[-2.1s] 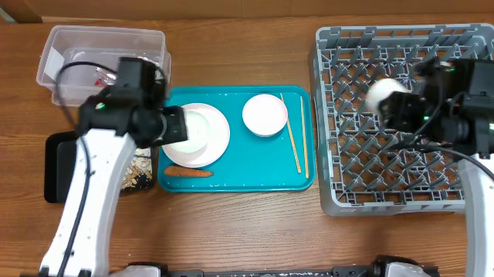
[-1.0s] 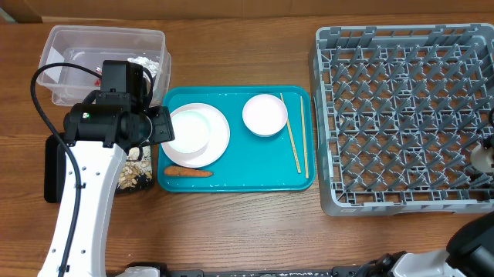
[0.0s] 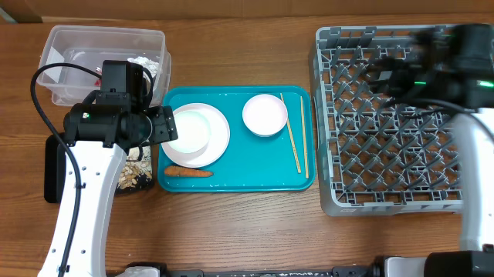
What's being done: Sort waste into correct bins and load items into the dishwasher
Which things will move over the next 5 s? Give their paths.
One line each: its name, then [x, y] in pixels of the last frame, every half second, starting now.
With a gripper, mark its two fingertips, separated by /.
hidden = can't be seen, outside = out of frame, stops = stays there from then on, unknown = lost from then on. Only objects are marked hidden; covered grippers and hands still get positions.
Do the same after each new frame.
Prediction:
pink bowl: [265, 115] [265, 115] [265, 116] [283, 108] [373, 35] hidden hidden hidden hidden hidden hidden
robot's right gripper: [359, 78]/[388, 85] [276, 114]/[303, 111] [284, 120]/[290, 120] [291, 124]/[291, 124] [406, 34]/[406, 34] outside outside outside outside outside [457, 95]/[481, 100]

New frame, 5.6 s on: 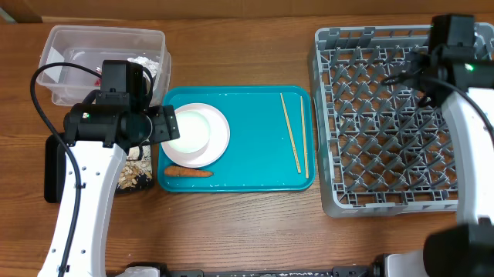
white bowl: [188, 131] [188, 131] [188, 131] [187, 133] [190, 138] [202, 137] [238, 116] [393, 53] [452, 51] [442, 75] [423, 75]
robot's left gripper: [138, 136]/[173, 127] [107, 161]/[143, 143] [88, 174]/[122, 143] [89, 174]/[122, 143] [89, 174]/[122, 144] [89, 174]/[122, 144] [89, 174]/[122, 143] [88, 172]/[122, 142] stops
robot's right gripper: [404, 72]/[440, 82] [266, 97]/[296, 90] [199, 138]/[221, 127] [205, 141]/[212, 138] [213, 135]/[218, 134] [224, 133]/[225, 133] [241, 100]/[242, 100] [417, 35]/[417, 35] [473, 68]/[473, 68] [448, 79]/[448, 79] [429, 76]/[432, 76]

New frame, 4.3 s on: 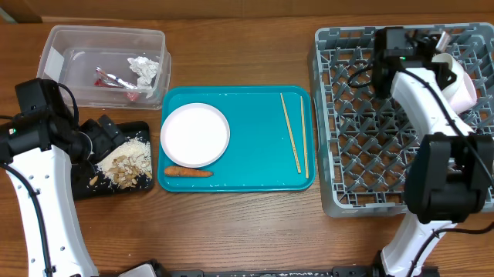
white bowl: [448, 75] [433, 75] [400, 75] [390, 77] stops
pink plate: [195, 135] [195, 135] [195, 135] [195, 135] [195, 135] [196, 135] [212, 123] [268, 94] [352, 67] [368, 72] [335, 81]
robot's right gripper: [455, 80]/[455, 80] [437, 77]/[437, 77] [396, 78]/[413, 76] [350, 84]/[382, 82] [234, 110]/[261, 100] [219, 138]/[237, 131] [239, 128]/[239, 128] [314, 58]/[315, 58] [409, 54]/[409, 54] [382, 82]/[382, 82] [315, 91]/[345, 88]

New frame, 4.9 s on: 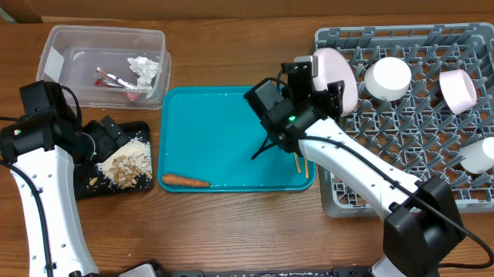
wooden chopstick: [290, 132] [290, 132] [290, 132] [290, 132] [290, 132] [288, 134] [282, 135] [299, 144] [323, 154] [347, 164] [347, 169]
robot's left gripper: [91, 170]/[124, 140] [91, 170]/[124, 140] [119, 148]/[153, 125] [150, 149]/[186, 133] stops
robot's right gripper: [315, 88]/[345, 86] [330, 82]/[365, 84] [375, 102]/[417, 112] [313, 127]/[350, 122] [273, 142]/[303, 138] [281, 149]/[295, 148] [282, 152]/[283, 152] [312, 137]/[312, 137] [345, 163]/[345, 163] [353, 177]/[353, 177] [353, 183]/[353, 183]

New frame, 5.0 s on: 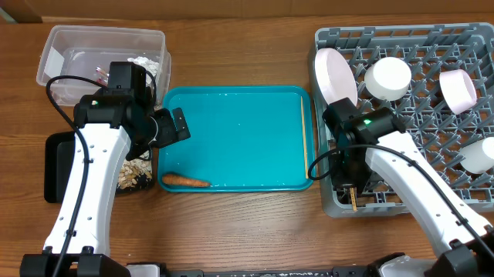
wooden chopstick: [347, 169] [346, 169] [341, 160] [342, 164] [358, 158] [364, 148] [360, 147] [361, 161] stops
robot's right gripper: [353, 183]/[353, 183] [350, 184]/[350, 184] [344, 176]/[345, 176] [346, 181]/[349, 181] [363, 174]/[364, 173] [366, 157]/[366, 156] [364, 160]/[365, 160] [356, 167]/[377, 162] [338, 135]/[361, 131] [290, 146]/[311, 139] [286, 152]/[306, 148]

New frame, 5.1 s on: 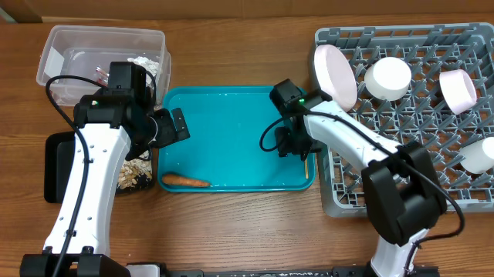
wooden chopstick: [304, 137] [301, 138] [293, 140] [305, 148] [345, 139] [361, 144] [361, 149] stops
robot's left gripper: [149, 148]/[185, 132] [149, 148]/[185, 132] [149, 148]/[185, 132] [149, 148]/[185, 132] [149, 148]/[185, 132] [149, 148]/[185, 132] [149, 148]/[185, 132] [149, 152]/[185, 135] [162, 175]/[195, 150] [177, 182]/[201, 153] [179, 189]/[201, 160]
robot's right gripper: [286, 152]/[306, 149] [288, 155]/[309, 152] [296, 156]/[296, 156] [303, 160]/[303, 160] [339, 145]/[339, 145] [367, 157]/[371, 157] [367, 161]/[373, 160] [330, 127]/[349, 124] [336, 125]/[373, 125] [341, 124]/[379, 126] [341, 124]/[379, 126]

